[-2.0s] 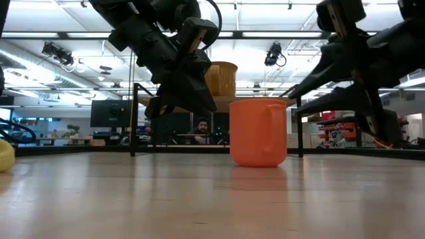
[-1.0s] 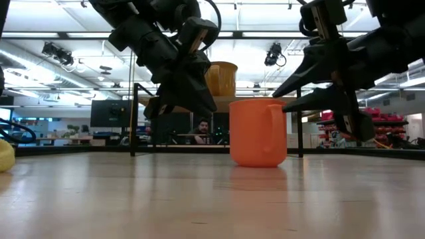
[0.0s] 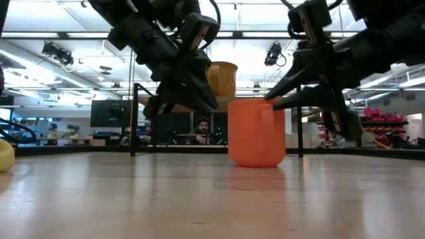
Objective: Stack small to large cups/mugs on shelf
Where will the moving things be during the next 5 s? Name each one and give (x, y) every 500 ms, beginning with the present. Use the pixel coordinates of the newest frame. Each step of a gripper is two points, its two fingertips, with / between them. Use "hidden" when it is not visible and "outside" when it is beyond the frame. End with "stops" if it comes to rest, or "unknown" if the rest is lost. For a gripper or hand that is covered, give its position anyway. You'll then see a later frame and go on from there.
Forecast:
robot's left gripper: (210, 115)/(215, 109) (216, 109)/(221, 103) (212, 108)/(217, 99) (209, 105)/(214, 97) (210, 130)/(216, 122) (222, 123)/(228, 114) (224, 123)/(230, 114) (226, 133)/(233, 124) (229, 131)/(234, 123) (223, 137)/(227, 131) (235, 124)/(240, 116)
robot's right gripper: (266, 100)/(270, 109) (259, 119)/(264, 128) (295, 80)/(299, 90) (274, 137)/(280, 144) (265, 127)/(270, 133) (255, 128)/(263, 135) (253, 127)/(261, 134) (243, 130)/(251, 136) stops

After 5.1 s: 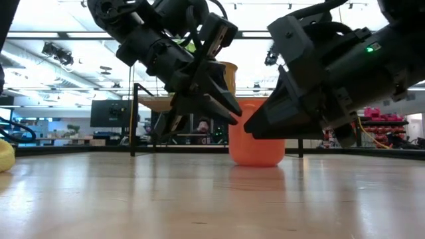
robot's left gripper: (235, 123)/(240, 116) (235, 122)/(239, 115) (234, 122)/(239, 115) (232, 124)/(237, 118) (233, 124)/(236, 118) (231, 128)/(234, 123) (222, 136)/(225, 133) (231, 127)/(233, 124) (234, 126)/(236, 122) (232, 127)/(236, 120) (237, 154)/(243, 146)
robot's right gripper: (247, 129)/(255, 135) (254, 129)/(260, 134) (253, 130)/(257, 134) (251, 125)/(258, 131) (242, 129)/(251, 134) (242, 129)/(251, 134) (261, 111)/(267, 117) (288, 133)/(291, 134) (285, 138)/(286, 138) (306, 131)/(308, 132) (323, 101)/(325, 103)

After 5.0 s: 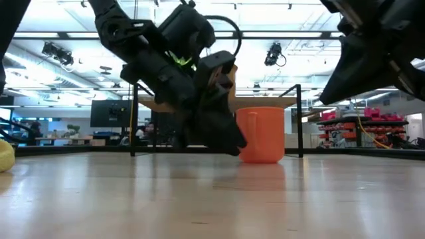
robot's left gripper: (237, 154)/(243, 146) (238, 152)/(243, 145) (238, 150)/(243, 144) (238, 151)/(243, 143) (237, 147)/(244, 138) (250, 132)/(256, 121) (248, 135)/(253, 126) (253, 130)/(258, 121) (254, 127)/(257, 121) (256, 124)/(258, 122) (258, 121)/(259, 120)
robot's right gripper: (323, 101)/(325, 103) (317, 114)/(319, 115) (309, 122)/(316, 125) (295, 98)/(300, 100) (285, 98)/(290, 101) stops

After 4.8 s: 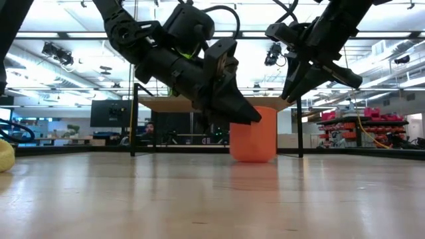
orange mug: (254, 134) (261, 121) (268, 109) (276, 96) (270, 79) (269, 74) (271, 78) (268, 79) stops
robot's left gripper: (257, 124)/(258, 122) (259, 120)/(260, 119) (267, 111)/(267, 111) (288, 78)/(289, 78) (292, 47)/(293, 47) (276, 58)/(276, 57) (283, 66)/(283, 66) (280, 65)/(280, 64) (278, 68)/(279, 67) (277, 70)/(279, 66) (277, 66)/(280, 61)
robot's right gripper: (284, 99)/(289, 102) (285, 99)/(289, 102) (288, 85)/(290, 87) (303, 46)/(303, 46) (328, 25)/(328, 25) (337, 21)/(337, 21) stops

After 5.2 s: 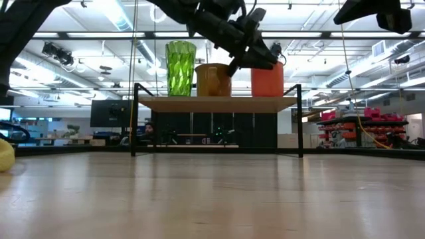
orange mug: (268, 80) (268, 79) (268, 79) (268, 79) (268, 79) (267, 79) (264, 80) (260, 81) stops
robot's left gripper: (273, 67)/(277, 61) (277, 61)/(280, 56) (272, 53)/(276, 49) (256, 30)/(259, 26) (216, 15)/(218, 13) (200, 15)/(201, 14) (208, 9)/(208, 8) (208, 9)/(209, 8) (207, 12)/(207, 12) (196, 26)/(197, 25) (178, 22)/(178, 21)
robot's right gripper: (337, 22)/(338, 24) (336, 22)/(337, 24) (336, 22)/(337, 24) (327, 29)/(328, 31) (298, 49)/(298, 50) (281, 71)/(281, 71) (282, 77)/(282, 77) (275, 80)/(275, 80) (274, 77)/(274, 77) (279, 52)/(279, 52) (280, 27)/(280, 28)

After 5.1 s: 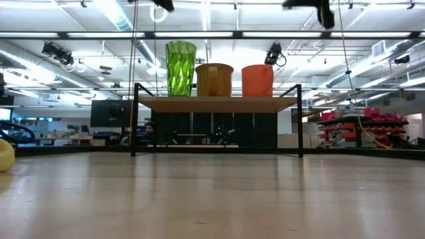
robot's left gripper: (173, 13)/(174, 12) outside outside outside outside outside (111, 2)/outside (107, 10)/(106, 9) (106, 15)/(106, 13) (111, 33)/(110, 30) (111, 58)/(111, 57)
robot's right gripper: (282, 11)/(282, 11) outside outside outside outside outside outside outside outside outside (336, 37)/(334, 39)

